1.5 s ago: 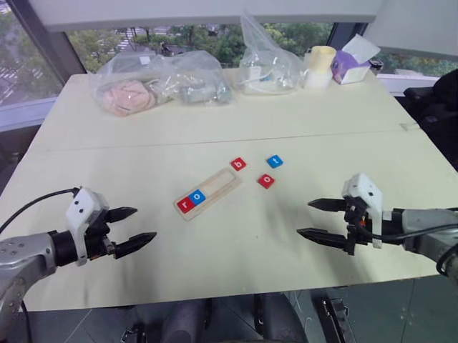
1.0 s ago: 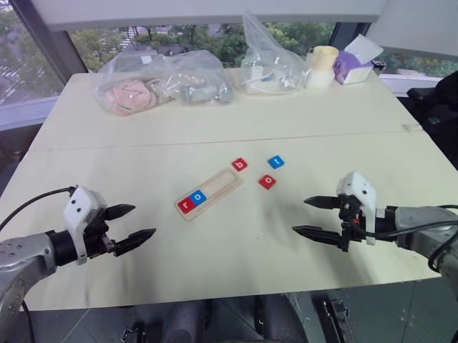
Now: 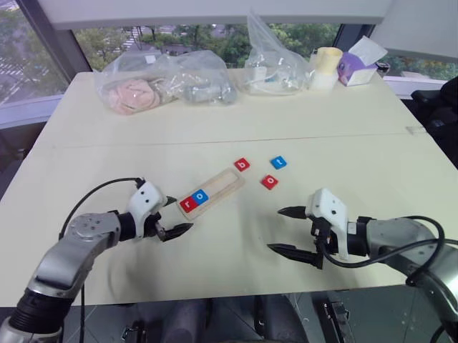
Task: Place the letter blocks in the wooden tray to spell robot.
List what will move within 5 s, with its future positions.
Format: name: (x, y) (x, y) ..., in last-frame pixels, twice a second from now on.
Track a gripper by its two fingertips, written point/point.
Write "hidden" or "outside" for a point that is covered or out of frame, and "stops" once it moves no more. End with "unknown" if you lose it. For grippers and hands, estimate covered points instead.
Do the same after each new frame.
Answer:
wooden tray: (211, 194) (214, 198) (218, 201) (232, 202) (238, 202) (233, 202) stops
red letter r block: (189, 204) (191, 206) (193, 207) (206, 201) (212, 199) (206, 199) (204, 199) stops
blue letter o block: (200, 197) (204, 199) (207, 202) (221, 200) (226, 199) (221, 199) (218, 199) stops
red letter b block: (243, 164) (245, 165) (247, 165) (248, 165) (245, 165) (238, 164) (248, 158) (268, 148) (293, 167) (301, 194) (301, 194)
blue letter t block: (279, 163) (281, 164) (283, 164) (284, 164) (282, 163) hidden hidden (270, 161) stops
left gripper: (177, 199)/(194, 224) (184, 198)/(197, 223) (191, 198)/(199, 223) (208, 190)/(209, 216) (215, 187)/(214, 216) (179, 167)/(189, 192) (174, 162)/(191, 184) (188, 166)/(208, 189) (207, 169)/(226, 194) (218, 169)/(235, 194) (207, 204)/(211, 241)
right gripper: (277, 212)/(266, 244) (282, 205)/(269, 236) (288, 199)/(272, 227) (296, 191)/(276, 215) (294, 181)/(272, 202) (257, 156)/(238, 170) (253, 149)/(237, 161) (272, 144)/(255, 151) (297, 164)/(280, 167) (304, 191)/(283, 189) (312, 174)/(294, 199)

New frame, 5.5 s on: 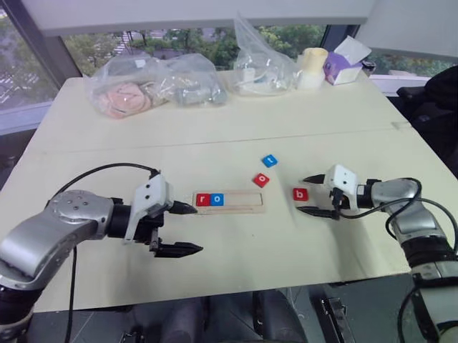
red letter b block: (301, 194) (296, 194) (254, 190) (230, 193) (229, 198) stops
red letter o block: (261, 180) (258, 180) (258, 180) hidden hidden hidden (257, 179) (262, 181) (275, 194) (282, 203) (279, 202)
left gripper: (198, 212)/(204, 248) (188, 209)/(194, 244) (176, 204)/(184, 237) (170, 204)/(181, 234) (174, 203)/(185, 234) (177, 194)/(189, 225) (184, 168)/(201, 197) (193, 172)/(207, 201) (206, 181)/(218, 212) (213, 189)/(225, 220) (202, 198)/(211, 233)
right gripper: (302, 180)/(296, 207) (296, 186)/(293, 201) (254, 182)/(252, 197) (230, 184)/(228, 200) (227, 189)/(227, 207) (235, 174)/(230, 201) (272, 166)/(254, 180) (268, 174)/(255, 183) (282, 189)/(268, 194) (294, 199)/(271, 200) (296, 186)/(283, 210)

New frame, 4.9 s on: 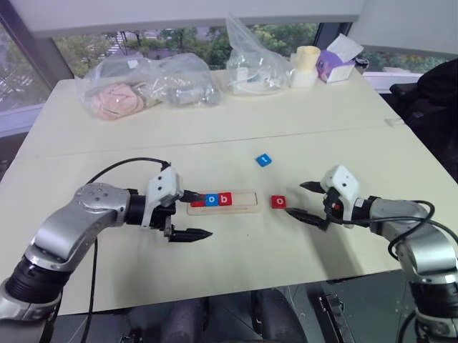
red letter o block: (278, 202) (281, 203) (255, 193) (242, 198) stops
blue letter t block: (263, 160) (266, 161) (267, 161) (266, 160) (266, 160) (265, 160) (264, 160) (296, 177) (296, 190) (286, 198) (286, 198)
left gripper: (205, 199)/(213, 234) (190, 197)/(200, 231) (180, 197)/(192, 228) (177, 198)/(192, 228) (178, 194)/(192, 224) (183, 163)/(201, 190) (189, 162)/(207, 188) (214, 187)/(227, 218) (218, 195)/(227, 229) (209, 202)/(216, 234) (197, 204)/(205, 237)
right gripper: (299, 184)/(284, 209) (283, 191)/(280, 214) (257, 185)/(255, 202) (244, 189)/(243, 205) (243, 182)/(241, 213) (269, 156)/(251, 172) (271, 152)/(257, 164) (301, 171)/(287, 176) (313, 168)/(291, 177) (314, 165)/(292, 186) (289, 182)/(287, 209)

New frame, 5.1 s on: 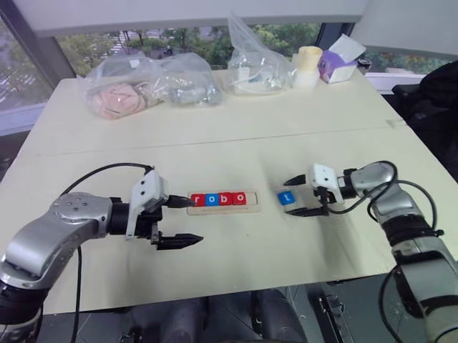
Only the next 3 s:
blue letter t block: (286, 198) (280, 190) (263, 192) (255, 196) (250, 197) stops
left gripper: (196, 204)/(204, 237) (189, 203)/(198, 235) (192, 199)/(202, 232) (192, 199)/(204, 231) (192, 199)/(205, 231) (184, 191)/(198, 221) (172, 180)/(188, 206)
right gripper: (283, 184)/(284, 212) (280, 182)/(278, 197) (262, 184)/(260, 200) (253, 188)/(252, 204) (247, 188)/(245, 206) (247, 175)/(243, 198) (251, 159)/(243, 183)

